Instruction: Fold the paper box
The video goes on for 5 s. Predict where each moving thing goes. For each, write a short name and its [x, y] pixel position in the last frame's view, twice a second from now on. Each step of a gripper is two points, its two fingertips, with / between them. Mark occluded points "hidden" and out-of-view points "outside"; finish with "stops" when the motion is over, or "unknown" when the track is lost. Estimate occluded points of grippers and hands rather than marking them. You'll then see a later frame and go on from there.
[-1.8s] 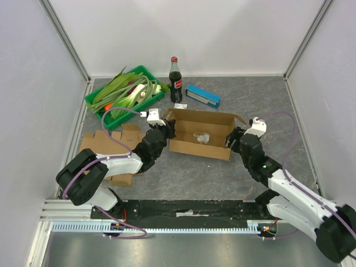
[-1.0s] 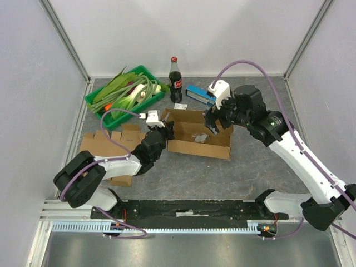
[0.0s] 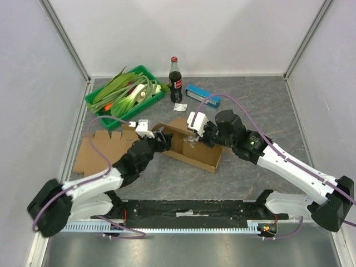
brown cardboard box: [190, 145] [192, 146] [194, 148] [199, 148] [201, 147] [203, 146] [206, 146] [204, 146] [202, 146] [199, 151] [197, 152]
robot's left gripper: [160, 133]/[171, 133] [153, 136]/[162, 136] [176, 144]/[177, 144] [176, 150]/[179, 150] [161, 138]/[173, 136] [166, 145]/[177, 142] [173, 149]/[183, 145] [180, 150]/[186, 145] [174, 145]/[179, 136] [167, 156]/[171, 144] [167, 158]/[171, 145]
robot's right gripper: [195, 134]/[195, 134] [193, 155]/[193, 155] [189, 167]/[198, 158] [207, 159]/[213, 158] [219, 146]/[232, 148] [230, 146]/[232, 147] [234, 147]/[235, 148] [230, 146]/[239, 150] [195, 150]/[207, 133] [185, 169]/[191, 149] [191, 164]/[195, 149]

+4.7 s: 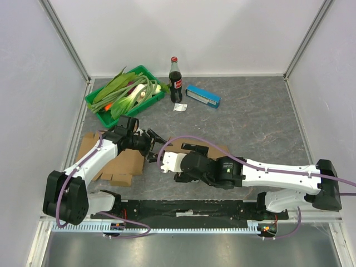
brown cardboard box: [197, 154] [197, 150] [197, 147] [198, 145] [199, 144] [200, 144] [199, 144] [198, 143] [198, 143] stops
robot's left gripper: [167, 158]/[171, 146] [167, 156]/[171, 144] [167, 154]/[171, 141] [160, 149]/[166, 136] [147, 133]/[156, 134] [163, 132]/[170, 136] [167, 130]/[167, 130] [168, 128]/[168, 128] [165, 132]/[165, 132] stops
robot's right gripper: [188, 168]/[193, 148] [191, 161]/[194, 146] [193, 156]/[196, 142] [194, 154]/[197, 141] [197, 152]/[201, 138] [196, 150]/[199, 136] [195, 149]/[198, 136] [193, 148]/[197, 135] [192, 148]/[195, 135] [191, 146]/[196, 132] [210, 129]/[227, 118]

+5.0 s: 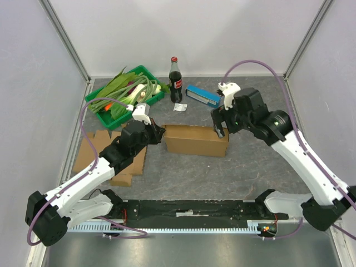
robot's right gripper: [214, 128]/[230, 119] [230, 132]/[240, 128] [232, 132]/[236, 131] [229, 130]/[229, 130] [226, 138]/[226, 138] [226, 137]/[226, 137] [225, 137]/[229, 137] [228, 132]/[229, 132] [229, 135]/[229, 135] [223, 140]/[232, 139] [219, 121]/[224, 121]

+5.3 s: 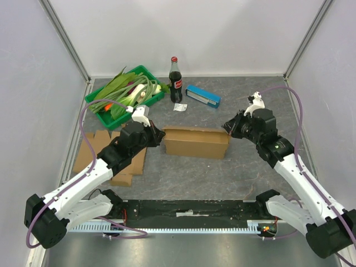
brown cardboard box: [196, 142] [197, 145] [197, 144] [197, 146] [197, 152] [198, 181] [199, 179] [202, 165] [205, 151] [205, 154] [206, 156]
robot's left gripper: [164, 133]/[164, 133] [165, 134]/[165, 134] [166, 135]/[166, 135] [156, 135]/[163, 137] [173, 130]/[173, 130] [171, 136]/[174, 135] [181, 137]/[183, 136] [191, 137]/[193, 137] [183, 138]/[185, 137] [181, 147]/[183, 147] [180, 153]/[181, 152]
robot's right gripper: [222, 125]/[222, 125] [221, 129]/[221, 129] [215, 134]/[215, 134] [214, 133]/[214, 133] [215, 133]/[215, 133] [214, 131]/[216, 131] [190, 193]/[190, 193] [189, 197]/[189, 197] [215, 168]/[215, 168] [218, 169]/[218, 169] [225, 179]/[225, 179]

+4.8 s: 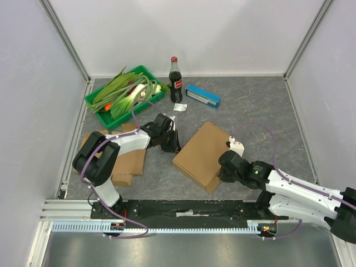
brown cardboard box: [206, 156] [207, 156] [204, 155] [203, 155] [204, 159] [204, 159] [203, 158] [198, 151] [195, 147] [192, 144] [191, 143]
robot's left gripper: [180, 152]/[181, 152] [180, 153]/[181, 153] [176, 159]/[176, 159] [177, 164]/[178, 163] [176, 166]/[179, 166] [178, 173]/[179, 173] [178, 175]/[178, 175] [173, 139]/[175, 138] [177, 125]/[178, 124] [171, 123]/[172, 122] [165, 122]/[167, 121]
robot's right gripper: [219, 175]/[219, 175] [220, 187]/[220, 187] [209, 181]/[209, 181] [218, 183]/[218, 183] [225, 186]/[225, 186] [220, 192]/[220, 192] [221, 187]/[221, 187] [235, 142]/[235, 142] [222, 129]/[222, 129] [230, 127]/[230, 127] [222, 132]/[222, 132]

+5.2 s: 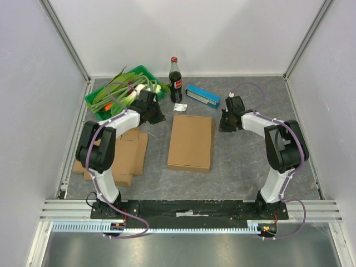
brown cardboard box: [191, 143] [191, 144] [196, 146] [197, 146] [198, 148] [200, 149] [210, 144] [227, 141] [244, 138] [254, 131] [269, 112]
robot's left gripper: [165, 119]/[165, 119] [176, 123]/[176, 123] [176, 124]/[177, 124] [177, 134]/[177, 134] [175, 141]/[175, 140] [170, 144]/[178, 141] [195, 130]/[199, 129] [219, 135]/[228, 133] [163, 123]/[171, 124] [162, 139]/[170, 140] [167, 144]/[175, 146]
robot's right gripper: [221, 130]/[221, 130] [213, 126]/[213, 126] [223, 127]/[223, 127] [217, 137]/[217, 137] [223, 137]/[223, 137] [212, 138]/[225, 138] [219, 144]/[229, 146] [251, 122]/[270, 125] [225, 139]/[240, 130] [235, 142]/[242, 137] [251, 118]/[258, 115]

